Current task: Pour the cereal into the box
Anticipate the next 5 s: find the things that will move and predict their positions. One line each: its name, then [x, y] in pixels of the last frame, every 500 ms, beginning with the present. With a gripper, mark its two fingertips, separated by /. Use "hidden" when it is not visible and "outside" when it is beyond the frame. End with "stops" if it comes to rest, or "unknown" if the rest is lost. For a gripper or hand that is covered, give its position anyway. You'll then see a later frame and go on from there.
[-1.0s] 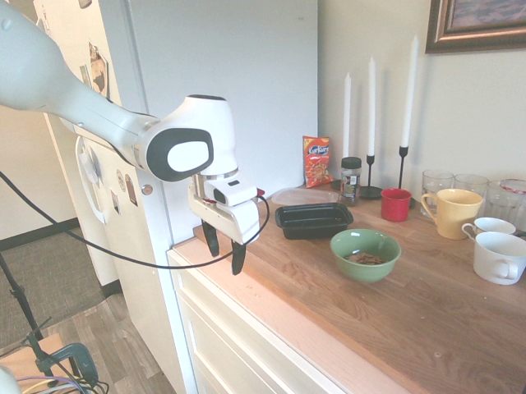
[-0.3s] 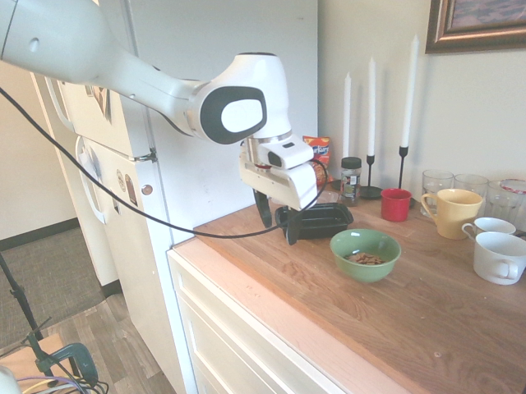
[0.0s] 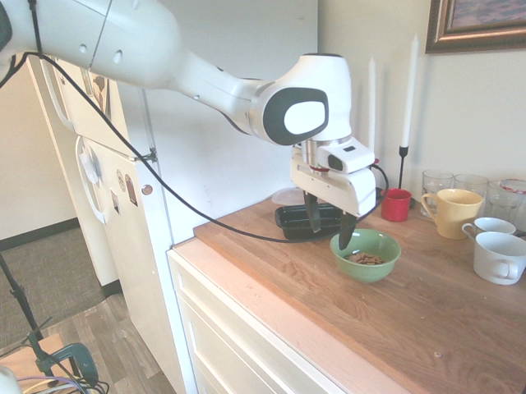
green bowl: [366, 255] [366, 255] [366, 255] [366, 256] [367, 258] [364, 254] [361, 241] [340, 206] [329, 186] [332, 178] [329, 175]
brown cereal pieces: [364, 259] [364, 259] [364, 259] [365, 260] [366, 261] [364, 260] hidden hidden hidden [328, 195] [315, 215]
robot gripper: [316, 232]/[342, 250] [358, 255]/[386, 280] [363, 266]/[389, 295] [367, 268]/[386, 292] [371, 274]/[380, 289] [373, 270]/[379, 282] [375, 248]/[381, 258] [354, 204]/[360, 214] [341, 177]/[348, 185] [341, 165]/[349, 169] [335, 159]/[344, 159]

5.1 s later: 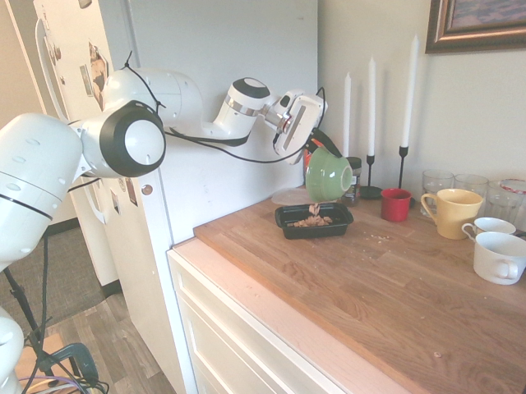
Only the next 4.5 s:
green bowl: [328, 175] [323, 177] [321, 176] [319, 180] [313, 197] [332, 213] [352, 229] [385, 247] [403, 255] [404, 255]
robot gripper: [333, 158]/[342, 158] [326, 159]/[334, 157] [323, 159]/[331, 156] [324, 166]/[333, 166] [325, 190]/[332, 197] [344, 213]/[350, 224] [364, 237]/[370, 250] [398, 259]/[403, 271] [413, 268]/[418, 281] [413, 263]/[424, 279]

